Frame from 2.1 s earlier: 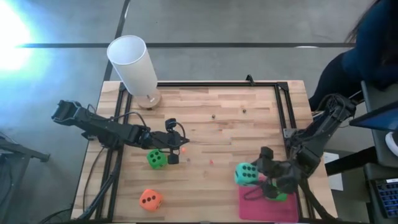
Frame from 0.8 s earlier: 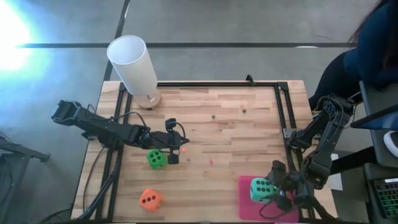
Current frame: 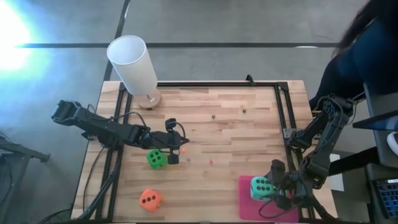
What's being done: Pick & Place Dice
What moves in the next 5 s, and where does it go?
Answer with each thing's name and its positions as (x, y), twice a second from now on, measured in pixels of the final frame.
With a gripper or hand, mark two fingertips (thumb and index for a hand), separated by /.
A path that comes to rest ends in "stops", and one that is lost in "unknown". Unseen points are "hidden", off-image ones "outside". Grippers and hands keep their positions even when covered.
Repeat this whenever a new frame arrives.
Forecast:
robot's left gripper: (189, 140)/(189, 141) (189, 140)/(189, 141) (189, 140)/(189, 141) (189, 140)/(189, 141) (189, 140)/(189, 141) (189, 140)/(189, 141) (189, 140)/(189, 141) (185, 142)/(185, 142) (172, 149)/(172, 149) (152, 170)/(152, 170) (140, 168)/(140, 169)
robot's right gripper: (265, 196)/(263, 179) (264, 196)/(263, 178) (263, 196)/(262, 177) (255, 187)/(255, 168) (243, 169)/(248, 151) (240, 163)/(245, 145) (238, 160)/(244, 143) (236, 154)/(243, 137) stops

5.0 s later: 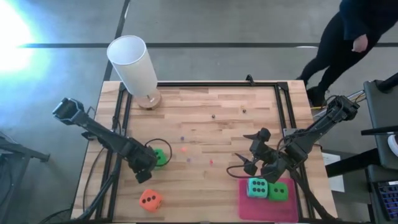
large green die: (157, 158) (159, 154) (172, 142) (183, 136) (196, 136) stops
hand on the left: (353, 50)/(358, 52) (334, 51)/(338, 54) (351, 54)/(354, 57) outside outside outside outside outside outside outside outside
hand on the right: outside outside outside outside outside outside (358, 67)/(351, 69) (351, 71)/(344, 73) (341, 77)/(334, 79) (337, 79)/(330, 81) (335, 79)/(328, 81)
robot's left gripper: (140, 168)/(140, 169) (151, 163)/(152, 163) (163, 145)/(163, 145) (174, 134)/(174, 135) (186, 133)/(187, 134) (187, 130)/(188, 131) (184, 132)/(184, 133) (183, 140)/(183, 141) stops
robot's right gripper: (235, 153)/(243, 136) (235, 153)/(243, 136) (235, 153)/(243, 137) (235, 153)/(243, 137) (235, 153)/(242, 137) (235, 153)/(242, 137) (235, 153)/(242, 137) (235, 153)/(242, 137) (233, 153)/(240, 136) (226, 144)/(233, 128) (217, 139)/(223, 124)

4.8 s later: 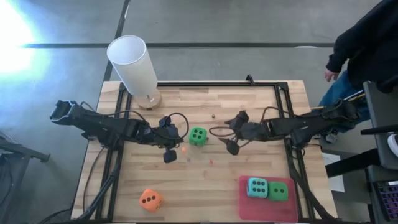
robot's left gripper: (183, 139)/(183, 141) (180, 138)/(180, 139) (178, 137)/(178, 139) (174, 137)/(174, 138) stops
robot's right gripper: (218, 139)/(224, 124) (214, 143)/(218, 128) (209, 145)/(212, 129) (207, 144)/(211, 128) (206, 144)/(210, 128) (205, 147)/(208, 131) (205, 147)/(208, 131) (200, 144)/(204, 129) (198, 139)/(202, 124) stops

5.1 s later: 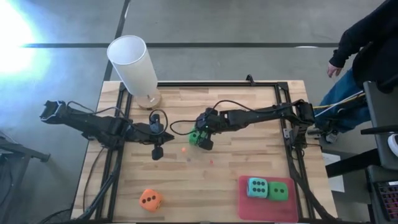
hand on the right: (337, 75)/(330, 77) (370, 85)/(364, 83) (396, 100)/(392, 95) (397, 127)/(394, 124) (397, 129)/(393, 124) outside outside outside outside (397, 129)/(394, 123) (397, 129)/(394, 123)

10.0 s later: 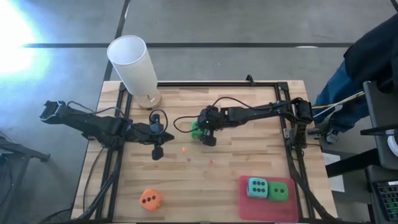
large green die: (200, 130) (200, 131) (199, 130) (199, 130) (199, 130) (198, 130) (198, 130) (205, 132) (216, 137) (230, 153) (242, 169)
robot's right gripper: (200, 136)/(202, 121) (202, 137)/(203, 122) (201, 137)/(203, 123) (201, 136)/(203, 124) (200, 135)/(203, 124) (200, 135)/(203, 124) (200, 134)/(202, 123) (199, 132)/(201, 120) (215, 139)/(217, 126) (236, 163)/(237, 148) (251, 179)/(249, 163)

